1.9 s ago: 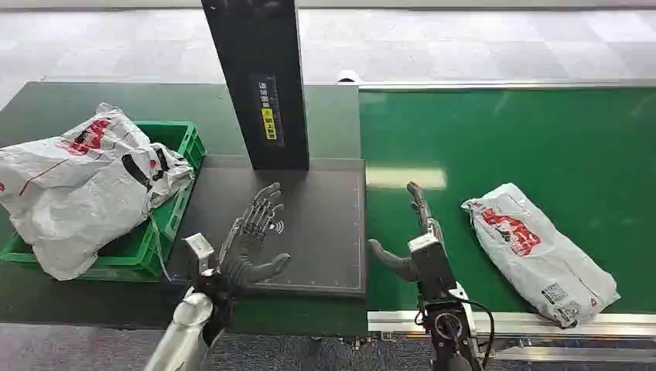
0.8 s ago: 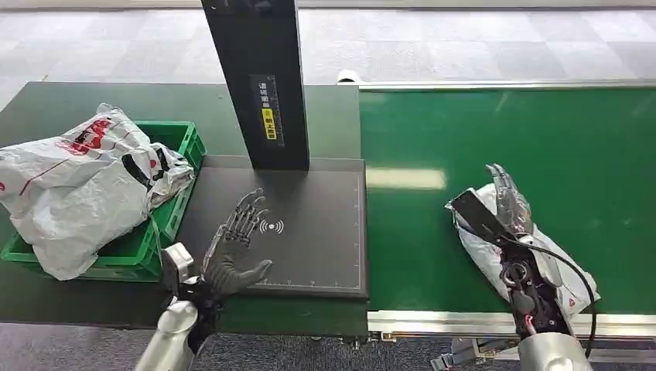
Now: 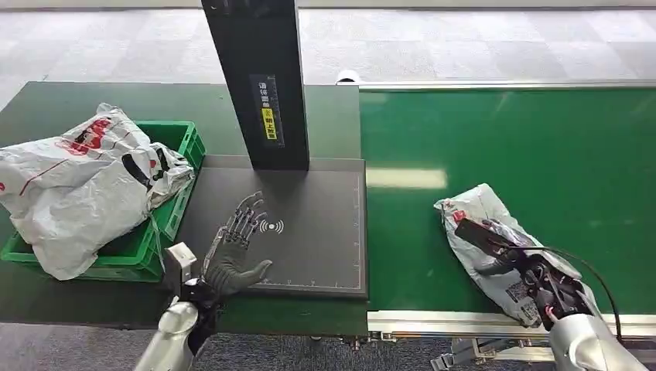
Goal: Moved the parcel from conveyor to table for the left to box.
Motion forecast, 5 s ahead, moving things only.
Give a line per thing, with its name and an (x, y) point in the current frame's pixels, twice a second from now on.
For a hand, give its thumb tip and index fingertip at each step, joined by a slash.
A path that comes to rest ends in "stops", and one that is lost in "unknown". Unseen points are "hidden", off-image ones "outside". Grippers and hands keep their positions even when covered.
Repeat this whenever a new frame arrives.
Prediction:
white parcel with red print: (510, 256) (508, 256) (506, 257) (499, 251) (498, 206) (484, 171) (447, 168) (391, 160) (359, 160) (335, 171) (297, 203)
long white parcel with red print: hidden hidden hidden hidden hidden hidden hidden (650, 219) (648, 223) (644, 226) (641, 229)
left robot hand: (271, 262)/(260, 193) (270, 262)/(259, 194) (266, 267)/(255, 200) (266, 271)/(253, 202) (266, 269)/(254, 200) (254, 258)/(237, 195) (223, 236)/(192, 187) (189, 221)/(145, 182) (171, 219)/(122, 181) (168, 218)/(119, 180) (184, 211)/(140, 167)
right robot hand: (478, 270)/(484, 221) (478, 267)/(487, 224) (486, 261)/(492, 226) (482, 253)/(485, 218) (484, 225)/(488, 190) (472, 206)/(477, 173) (438, 209)/(439, 177) (383, 196)/(376, 165) (350, 184)/(341, 154) (323, 189)/(314, 162) (281, 212)/(271, 190)

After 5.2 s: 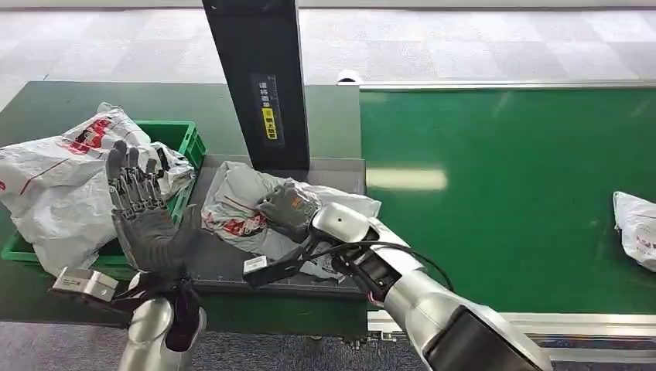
white parcel with red print: (287, 220) (294, 222) (296, 223) (299, 224) (302, 224) (303, 224) (305, 224) (306, 213) (255, 193) (138, 174) (138, 167)
long white parcel with red print: (640, 231) (636, 233) (632, 235) (630, 237) (627, 238) (623, 240) (620, 243) (616, 245) (612, 246) (609, 247) (604, 249)
left robot hand: (194, 206)/(152, 160) (202, 208)/(162, 161) (202, 208)/(163, 161) (236, 221)/(200, 166) (270, 234)/(237, 170) (293, 240)/(282, 186) (301, 239)/(306, 205) (292, 229)/(288, 210) (233, 223)/(207, 204) (115, 241)/(69, 205) (152, 196)/(122, 171)
right robot hand: (269, 225)/(258, 204) (291, 217)/(264, 160) (297, 201)/(284, 138) (362, 206)/(390, 152) (427, 212)/(495, 166) (427, 209)/(501, 161) (421, 205)/(489, 158) (427, 206)/(497, 163) (431, 206)/(502, 164) (424, 205)/(494, 162) (417, 215)/(483, 169)

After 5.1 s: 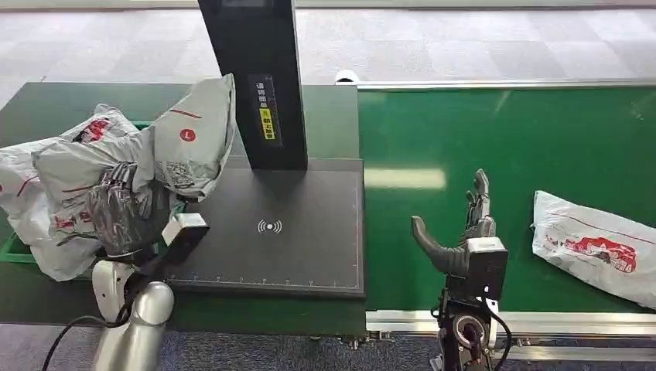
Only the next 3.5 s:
white parcel with red print: (138, 166) (148, 190) (120, 182) (31, 122) (31, 121) (56, 138) (82, 155) (87, 162)
long white parcel with red print: (603, 249) (597, 250) (591, 251) (585, 252) (578, 252) (571, 253) (564, 253) (557, 254)
left robot hand: (160, 187)/(133, 164) (169, 201)/(148, 187) (139, 192)/(112, 176) (66, 185)/(29, 170) (67, 171)/(27, 160) (89, 155)/(47, 148) (111, 139)/(68, 136) (98, 120)/(26, 77)
right robot hand: (415, 217)/(481, 170) (413, 218)/(475, 170) (411, 222)/(472, 173) (403, 222)/(463, 172) (397, 226)/(453, 174) (393, 232)/(444, 178) (388, 239)/(434, 182) (389, 237)/(435, 181)

